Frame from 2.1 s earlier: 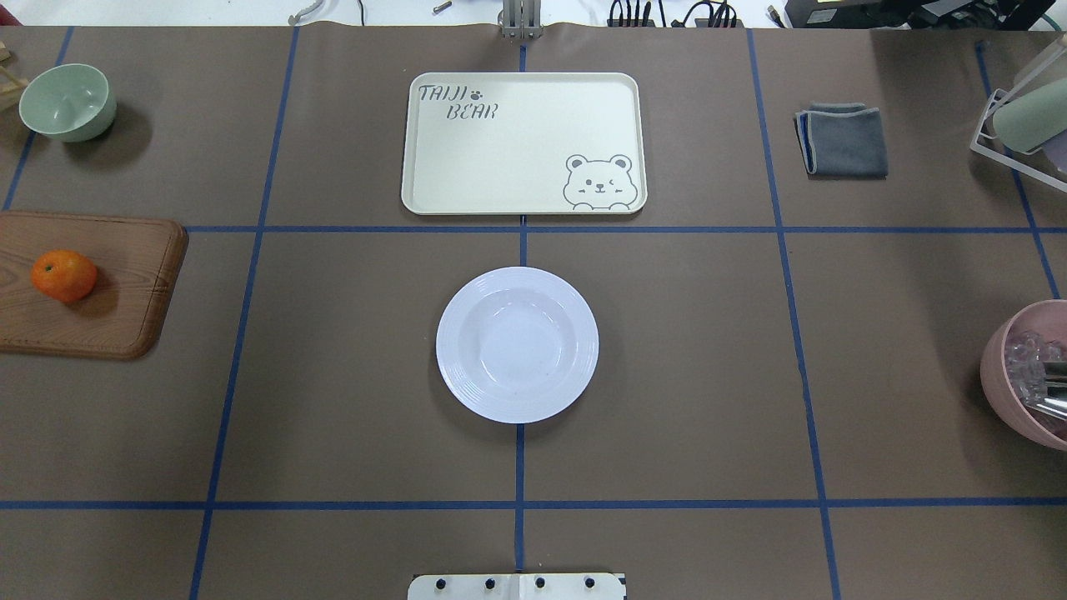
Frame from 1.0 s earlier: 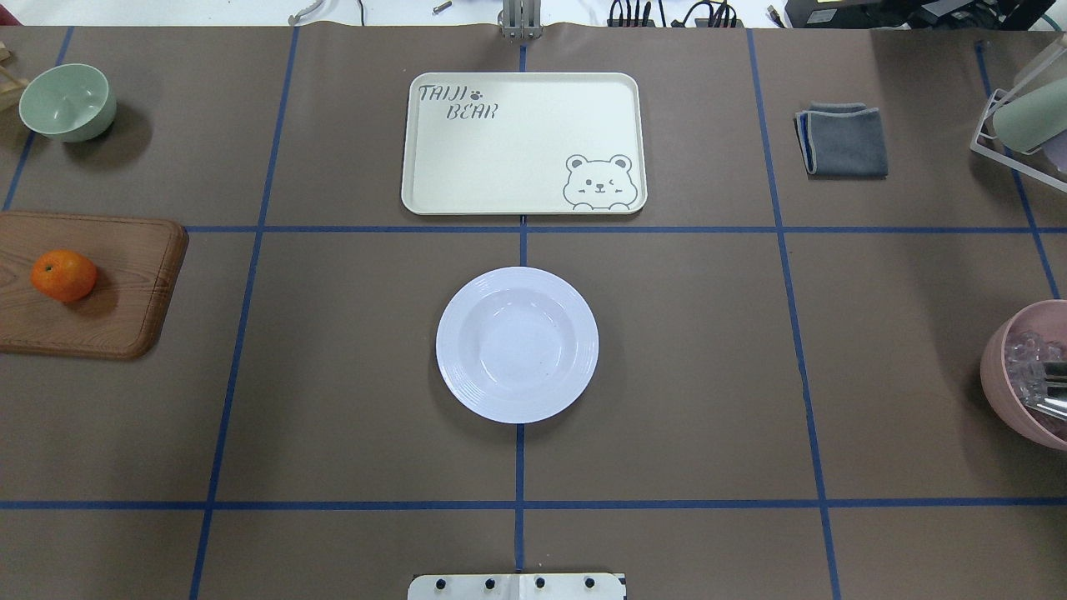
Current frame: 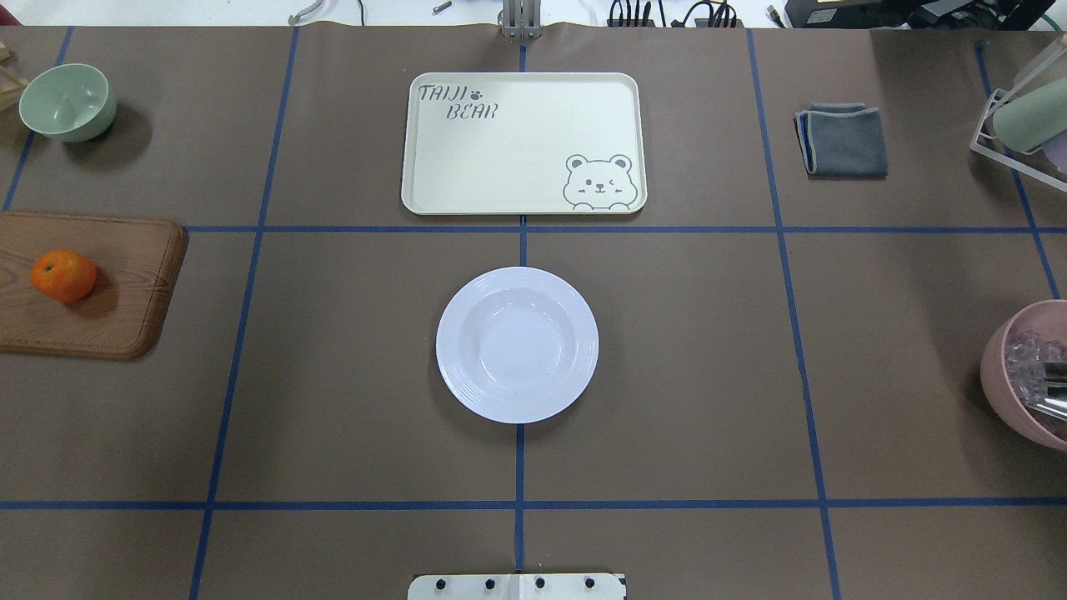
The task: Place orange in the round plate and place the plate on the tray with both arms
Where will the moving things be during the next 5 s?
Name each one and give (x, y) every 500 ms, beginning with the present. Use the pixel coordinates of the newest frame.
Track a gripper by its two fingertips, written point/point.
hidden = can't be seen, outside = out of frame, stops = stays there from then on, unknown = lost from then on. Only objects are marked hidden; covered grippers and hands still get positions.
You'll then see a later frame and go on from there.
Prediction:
orange: (63, 275) (63, 275) (63, 275) (63, 275) (64, 275) (65, 275) (92, 266) (175, 235) (339, 264) (482, 318) (511, 339)
robot's left gripper: outside outside outside/(42, 251) (9, 251)/(71, 260) (30, 265)/(90, 274) (38, 270)/(92, 279) (64, 265)/(109, 271) (143, 230)/(192, 229) (327, 262)/(378, 256) (464, 321)/(514, 317) (486, 334)/(534, 331)
robot's right gripper: outside outside outside outside outside outside outside outside outside (1052, 245)/outside (1050, 248)/outside

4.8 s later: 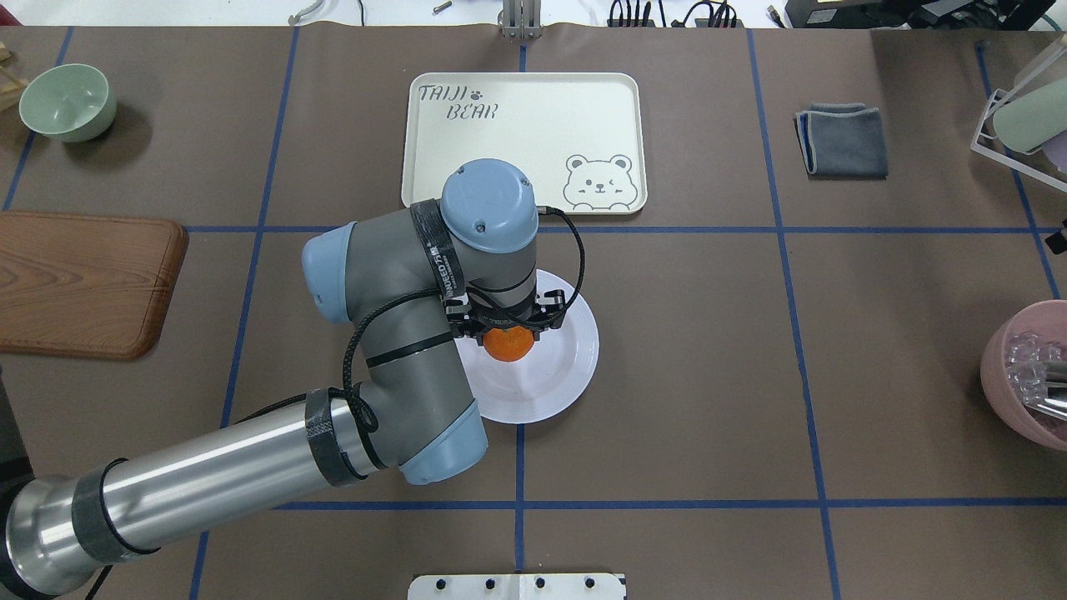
robot's left gripper: (482, 334)/(531, 330) (490, 339)/(538, 336) (492, 344)/(539, 342) (483, 336)/(545, 332) (392, 299)/(457, 295) (246, 252)/(312, 254) (162, 228)/(229, 234) (157, 228)/(224, 233) (158, 227)/(225, 232) (157, 225)/(224, 230) (152, 220)/(220, 225)
robot's right gripper: (1051, 247)/outside (1050, 249)/outside (1047, 252)/outside (1043, 254)/outside (964, 254)/(1019, 240) (787, 274)/(842, 271) (613, 327)/(669, 335) (573, 326)/(621, 344) (564, 317)/(608, 339) (558, 322)/(599, 343) (555, 337)/(593, 356)

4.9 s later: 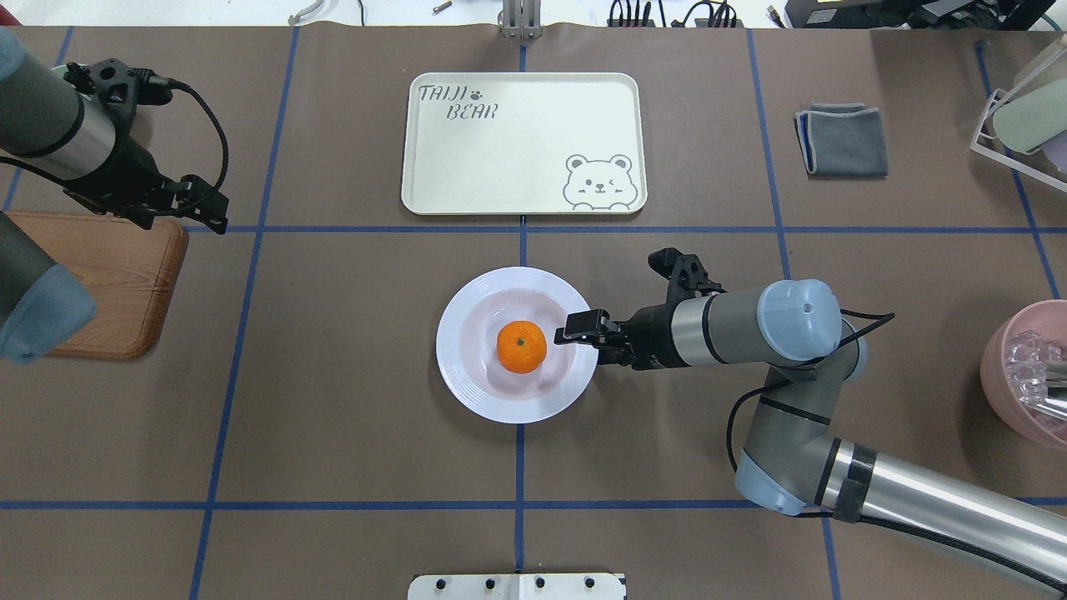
orange: (522, 347) (522, 347) (511, 344) (505, 343) (501, 342) (499, 339) (487, 313) (478, 262) (490, 196) (497, 155) (500, 139)
white round plate: (517, 343) (517, 343) (507, 342) (502, 341) (499, 340) (499, 337) (501, 317) (504, 271) (511, 208) (515, 168) (515, 152)
robot's left gripper: (153, 220)/(221, 225) (149, 217)/(218, 222) (144, 212)/(213, 217) (143, 210)/(212, 215) (142, 210)/(212, 215) (142, 210)/(212, 215) (142, 210)/(211, 214) (140, 210)/(211, 214) (128, 205)/(201, 209) (119, 203)/(193, 207) (115, 199)/(190, 203)
robot's right gripper: (554, 336)/(594, 355) (551, 340)/(585, 358) (553, 347)/(574, 358) (556, 351)/(563, 355) (551, 349)/(555, 351) (548, 346)/(551, 347) (550, 327)/(551, 329) (552, 289)/(553, 291) (541, 227)/(542, 229) (553, 175)/(553, 178) (543, 157)/(544, 159)

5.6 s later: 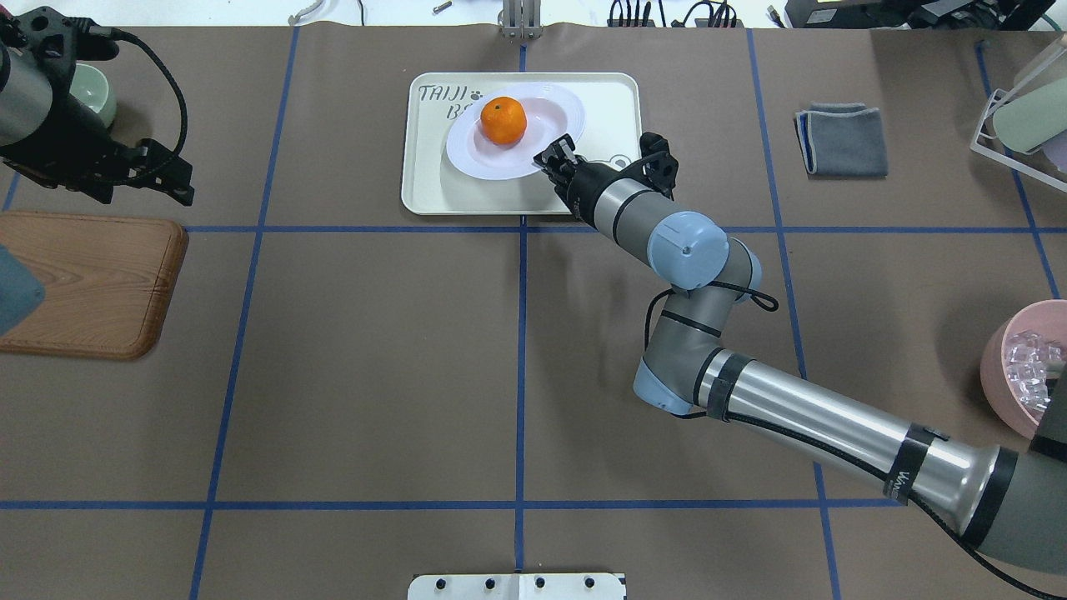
robot's left gripper: (112, 194)/(187, 197) (112, 191)/(188, 194) (110, 189)/(186, 191) (89, 176)/(165, 183) (38, 163)/(115, 176) outside/(67, 180) outside outside outside outside outside
robot's right gripper: (538, 156)/(539, 159) (536, 147)/(546, 175) (552, 179)/(570, 227) (602, 208)/(631, 242) (690, 150)/(734, 166) (833, 121)/(883, 123) (965, 121)/(1016, 113) (1050, 140)/outside outside outside outside

